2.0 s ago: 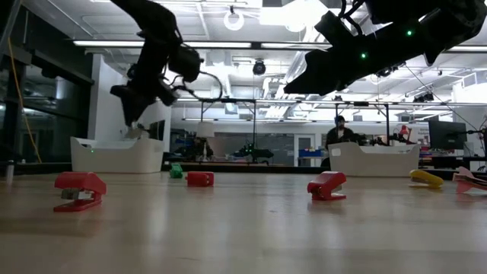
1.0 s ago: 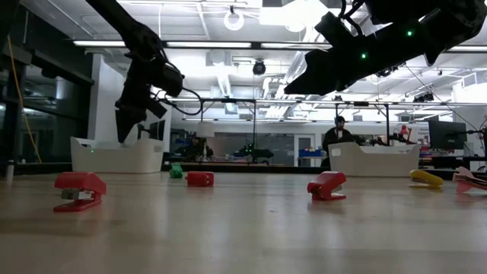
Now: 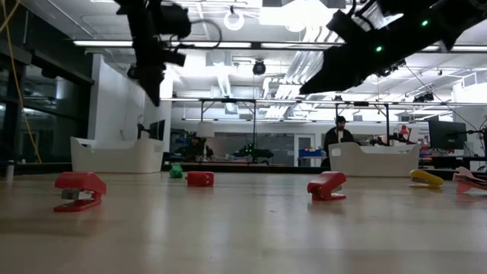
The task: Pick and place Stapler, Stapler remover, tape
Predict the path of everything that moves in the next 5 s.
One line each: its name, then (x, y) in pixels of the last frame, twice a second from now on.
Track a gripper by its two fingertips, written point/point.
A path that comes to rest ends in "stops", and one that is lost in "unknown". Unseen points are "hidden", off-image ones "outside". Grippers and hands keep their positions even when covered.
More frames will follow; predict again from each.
pink staple remover: (472, 181) (472, 181) (472, 181) (472, 181) (472, 181) (472, 181) (472, 181) (471, 181) (437, 165) (360, 122) (298, 61)
robot's left gripper: (158, 102)/(157, 106) (196, 87)/(194, 92) (213, 92)/(212, 98) (218, 85)/(215, 93) (217, 87)/(214, 94) (217, 87)/(213, 95) (217, 87)/(213, 95) (217, 87)/(213, 95) (217, 87)/(213, 95) (219, 86)/(216, 93) (256, 38)/(253, 43)
robot's right gripper: (299, 92)/(305, 90) (363, 96)/(359, 100) (439, 138)/(426, 145) outside outside outside outside/(476, 199) outside/(476, 199) outside/(478, 199) (360, 136)/(354, 134) (282, 73)/(282, 73)

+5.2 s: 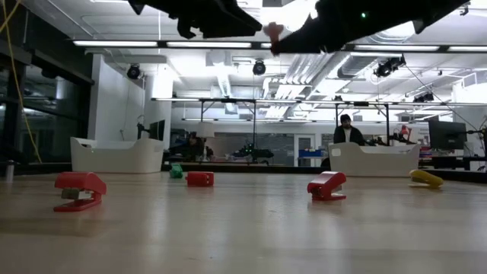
pink staple remover: (274, 37) (271, 19) (270, 11) (267, 8) (262, 10) (262, 9) (261, 11) (260, 20) (258, 28) (220, 69) (176, 103)
robot's left gripper: (261, 28)/(255, 33) (265, 14)/(260, 17) (267, 6)/(262, 9) (267, 2)/(264, 5) (267, 2)/(264, 5) (267, 2)/(265, 3) (266, 3)/(265, 4) (266, 4)/(265, 4) (263, 20)/(262, 21) (225, 64)/(226, 68) (178, 100)/(179, 104)
robot's right gripper: (272, 51)/(273, 51) (267, 34)/(268, 33) (266, 26)/(267, 25) (261, 19)/(262, 19) (254, 23)/(256, 23) (254, 23)/(256, 23) (254, 24)/(256, 25) (254, 24)/(256, 25) (254, 35)/(259, 36) (263, 72)/(269, 70) (264, 74)/(270, 72)

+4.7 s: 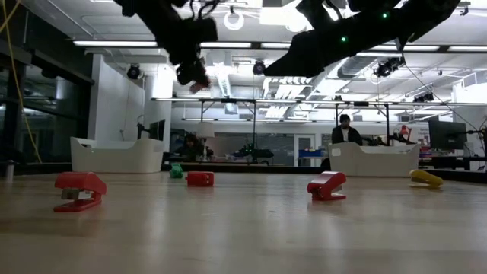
pink staple remover: (199, 84) (161, 115) (141, 143) (141, 144) (141, 144) hidden hidden hidden hidden hidden hidden
robot's left gripper: (206, 80)/(207, 84) (167, 112)/(169, 115) (145, 138)/(148, 141) (144, 139)/(149, 143) (143, 137)/(150, 145) (155, 120)/(162, 127) (167, 93)/(172, 101) (180, 87)/(183, 96) (170, 95)/(172, 106) (151, 82)/(153, 91) (153, 66)/(150, 72)
robot's right gripper: (264, 73)/(270, 71) (265, 78)/(270, 77) (265, 80)/(270, 79) (265, 80)/(270, 79) (265, 81)/(270, 80) (272, 91)/(277, 88) (307, 104)/(310, 102) (371, 115)/(370, 119) (414, 146)/(411, 147) (428, 145)/(423, 145) (443, 174)/(436, 172)

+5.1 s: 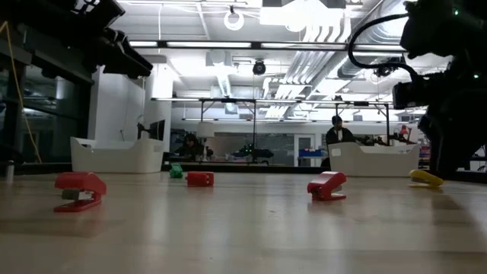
yellow stapler: (426, 179) (426, 179) (430, 180) (397, 157) (370, 132) (367, 128) (363, 135) (361, 142) hidden hidden hidden
robot's right gripper: (441, 178)/(434, 176) (433, 190)/(426, 187) (423, 187)/(421, 186) (406, 179)/(406, 178) (362, 134)/(365, 132) (366, 131)/(370, 130) (357, 136)/(361, 135) (358, 142)/(362, 141) (354, 143)/(364, 140) (338, 124)/(347, 124) (307, 83)/(311, 88)

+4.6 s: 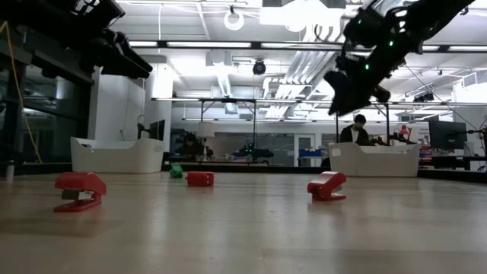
red stapler: (326, 186) (326, 186) (326, 186) (326, 186) (326, 186) (326, 186) (327, 186) (323, 181) (294, 155) (319, 141) (343, 128)
robot's right gripper: (330, 116)/(339, 118) (304, 77)/(307, 81) (300, 71)/(297, 77) (312, 122)/(299, 122) (337, 145)/(314, 141) (346, 180)/(318, 171) (341, 198)/(314, 188) (336, 196)/(326, 194) (295, 160)/(293, 161) (325, 139)/(328, 139) (351, 125)/(356, 124)

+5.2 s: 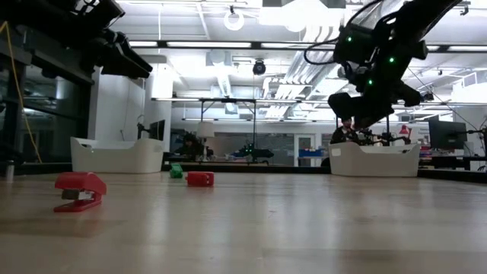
red stapler: (352, 123) (356, 136) hidden hidden hidden hidden hidden hidden hidden hidden hidden
white plastic bin: (374, 160) (374, 160) (377, 155) (390, 154) stops
robot's left gripper: (152, 69)/(149, 75) (152, 69)/(149, 75) (152, 69)/(149, 75) (152, 69)/(149, 75) (152, 69)/(149, 75) (152, 69)/(149, 75) (152, 69)/(149, 75) (152, 69)/(149, 75) (154, 66)/(151, 71) (149, 87)/(145, 92) (153, 128)/(133, 132)
robot's right gripper: (358, 128)/(363, 127) (359, 135)/(365, 135) (354, 153)/(363, 152) (350, 150)/(365, 148) (345, 130)/(359, 130) (317, 114)/(329, 115) (313, 102)/(322, 104) (328, 96)/(335, 96) (335, 92)/(338, 94) stops

